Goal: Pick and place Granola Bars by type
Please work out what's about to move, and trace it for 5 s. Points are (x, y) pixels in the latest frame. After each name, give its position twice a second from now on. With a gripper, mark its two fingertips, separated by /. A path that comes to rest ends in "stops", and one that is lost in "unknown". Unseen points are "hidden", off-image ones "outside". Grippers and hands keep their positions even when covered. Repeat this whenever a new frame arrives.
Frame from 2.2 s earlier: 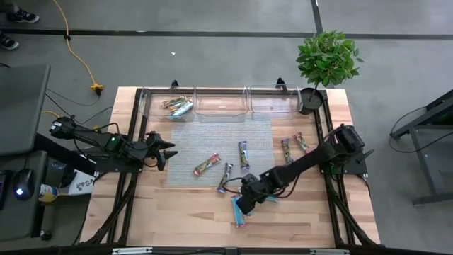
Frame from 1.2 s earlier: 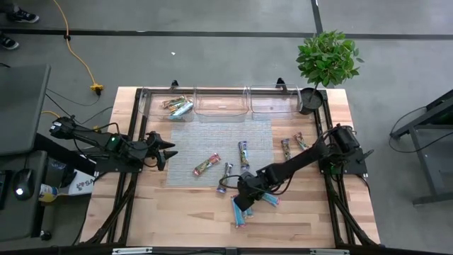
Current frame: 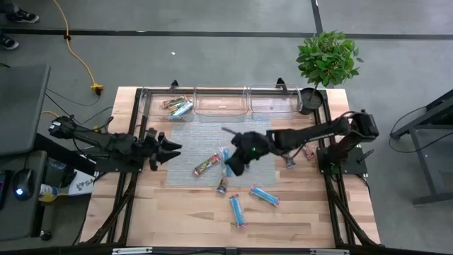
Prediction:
light blue granola bar: (226, 162) (218, 151) (218, 147) (220, 145) (222, 142) (222, 140) (215, 123) (181, 98) (171, 95) (171, 96) (174, 100)
robot's left gripper: (182, 148)/(181, 154) (196, 141)/(194, 146) (222, 142)/(218, 147) (225, 142)/(222, 146) (225, 138)/(224, 139) (226, 136)/(225, 137) (222, 118)/(222, 119) (182, 93)/(184, 93) (166, 91)/(169, 90) (168, 93)/(172, 91) (183, 87)/(186, 86)
robot's right gripper: (224, 163)/(225, 162) (216, 150)/(216, 149) (216, 146)/(216, 145) (217, 147)/(217, 147) (223, 145)/(223, 144) (224, 149)/(224, 146) (235, 161)/(235, 153) (237, 159)/(238, 151) stops

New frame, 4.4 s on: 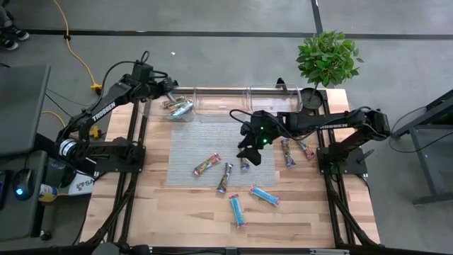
light blue granola bar: (170, 95) (173, 99) (177, 103) stops
dark blue nut bar: (243, 155) (243, 155) (243, 155) (243, 155) (243, 155) (243, 155) (243, 155) (242, 155) (236, 145) (231, 115) (234, 94)
robot's left gripper: (167, 92)/(171, 90) (180, 86)/(184, 84) (184, 122)/(185, 127) (178, 136)/(183, 144) (173, 143)/(178, 151) (169, 142)/(174, 150) stops
robot's right gripper: (237, 157)/(238, 148) (237, 157)/(238, 149) (237, 157)/(238, 148) (243, 141)/(250, 135) (241, 151)/(248, 147) (240, 156)/(247, 152) (238, 158)/(246, 154) (239, 158)/(245, 156) (235, 154)/(238, 153) (225, 109)/(227, 108) (234, 101)/(236, 100)

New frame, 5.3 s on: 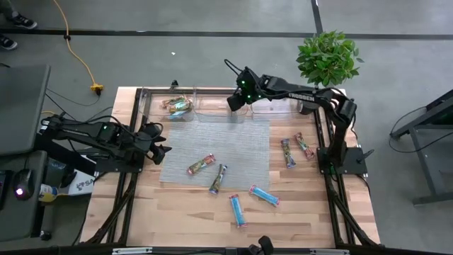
dark blue nut bar: (288, 153) (288, 153) (288, 153) (288, 153) (288, 153) (288, 153) (288, 154) (284, 153) (267, 143) (236, 116) (218, 96)
robot's right gripper: (234, 101)/(238, 99) (226, 110)/(230, 106) (278, 140)/(284, 136) (285, 157)/(292, 155) (287, 156)/(296, 152) (282, 153)/(291, 149) (280, 154)/(289, 150) (283, 153)/(287, 152) (262, 147)/(264, 146) (233, 108)/(234, 107) (216, 96)/(218, 95)

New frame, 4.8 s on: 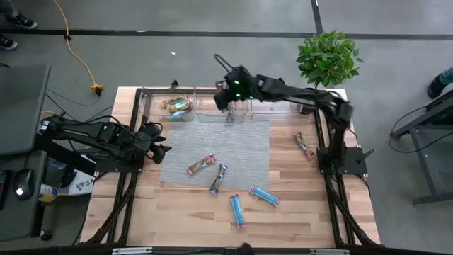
dark blue nut bar: (220, 94) (216, 99) (212, 104) stops
dark blue nut bar: (218, 179) (218, 179) (218, 179) (218, 179) (218, 179) (218, 179) (218, 179) (218, 177) (217, 172) (203, 149) (211, 112)
robot's right gripper: (218, 95)/(220, 94) (219, 100)/(222, 97) (207, 120)/(209, 114) (226, 163)/(220, 156) (225, 178)/(219, 172) (222, 177)/(216, 171) (222, 179)/(216, 173) (223, 179)/(217, 173) (219, 172)/(217, 169) (205, 152)/(204, 150) (215, 96)/(216, 94)

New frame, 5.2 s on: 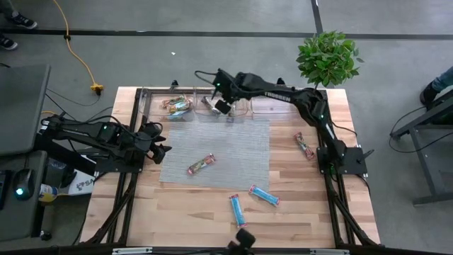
dark blue nut bar: (221, 98) (223, 101) (219, 108) stops
pink nut bar: (201, 164) (201, 164) (201, 164) (201, 164) (201, 164) (201, 164) (201, 164) (201, 162) (200, 142) (224, 110) (254, 95)
robot's right gripper: (227, 96)/(228, 94) (230, 107)/(232, 104) (211, 120)/(213, 114) (202, 156)/(198, 147) (207, 168)/(204, 160) (206, 163)/(203, 155) (207, 167)/(204, 159) (206, 162)/(205, 157) (204, 150)/(204, 146) (234, 109)/(237, 106) (257, 97)/(261, 95)

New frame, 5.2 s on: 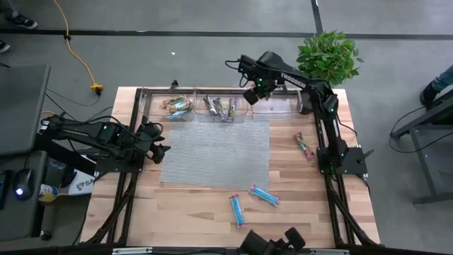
pink nut bar: (266, 92) (269, 99) (272, 104) (273, 107) stops
robot's right gripper: (265, 97)/(268, 94) (268, 100)/(271, 97) (273, 108)/(278, 103) (259, 111)/(265, 106) (261, 154)/(267, 148) (292, 146)/(300, 144) (300, 149)/(308, 147) (299, 143)/(307, 140) (298, 144)/(306, 141) (296, 145)/(303, 142) (294, 146)/(297, 145)

